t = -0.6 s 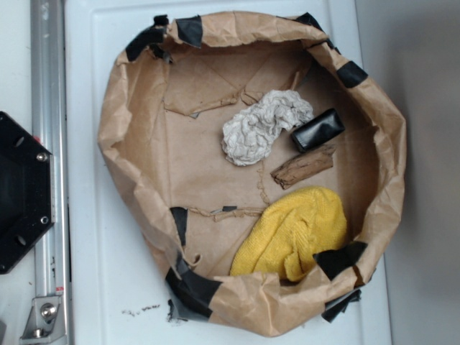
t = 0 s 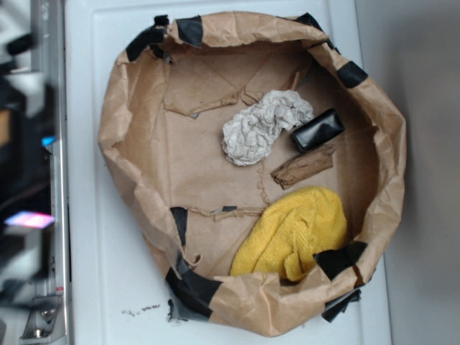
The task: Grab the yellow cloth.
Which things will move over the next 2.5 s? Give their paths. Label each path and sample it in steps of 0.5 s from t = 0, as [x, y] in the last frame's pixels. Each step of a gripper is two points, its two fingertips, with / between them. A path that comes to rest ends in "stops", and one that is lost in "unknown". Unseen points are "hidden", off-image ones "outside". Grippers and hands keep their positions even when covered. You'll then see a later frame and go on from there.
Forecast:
yellow cloth: [293, 236] [293, 236] [293, 236] [293, 239] [293, 238] [309, 201]
black rectangular block: [318, 130] [318, 130] [318, 130] [333, 131] [326, 134] [323, 136]
robot's right gripper: [32, 98]/[32, 209] [226, 84]/[235, 169] [286, 148]/[286, 218] [327, 191]/[310, 251] [316, 219]/[299, 257] [290, 157]/[289, 187]

